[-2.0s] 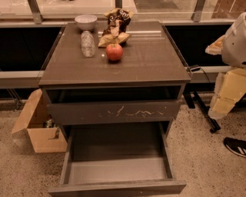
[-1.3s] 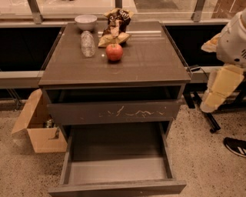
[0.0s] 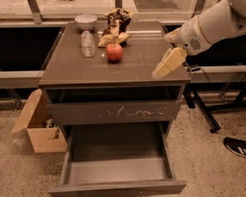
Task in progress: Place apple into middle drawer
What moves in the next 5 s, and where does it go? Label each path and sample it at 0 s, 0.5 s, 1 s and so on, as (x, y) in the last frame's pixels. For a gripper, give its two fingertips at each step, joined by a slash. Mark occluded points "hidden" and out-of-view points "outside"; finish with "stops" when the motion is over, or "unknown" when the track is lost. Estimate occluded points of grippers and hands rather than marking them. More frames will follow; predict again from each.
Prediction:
red apple: (114, 52) (114, 52) (114, 52) (114, 52) (114, 52) (114, 52) (112, 53) (112, 52) (112, 52) (113, 52) (113, 63)
robot gripper with yellow fingers: (155, 76)/(166, 37) (139, 70)/(153, 35) (128, 66)/(143, 36) (120, 63)/(135, 38) (111, 60)/(126, 40) (106, 59)/(118, 42) (103, 56)/(112, 45) (104, 56)/(113, 44) (104, 56)/(112, 44) (105, 57)/(113, 42) (106, 71)/(111, 53)

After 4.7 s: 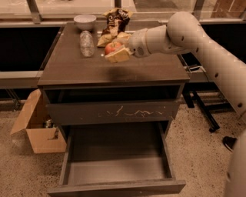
red apple: (114, 51) (112, 70) (113, 81) (114, 88) (115, 95) (118, 118) (119, 129) (118, 136) (118, 144) (118, 149) (119, 154)
robot gripper with yellow fingers: (106, 58)/(113, 41) (106, 78)/(110, 59) (107, 90)/(109, 70) (108, 98)/(109, 77) (109, 106)/(110, 83) (112, 128)/(114, 106) (112, 138)/(116, 118) (111, 146)/(116, 126) (111, 152)/(116, 134) (112, 156)/(117, 140) (112, 160)/(118, 146)

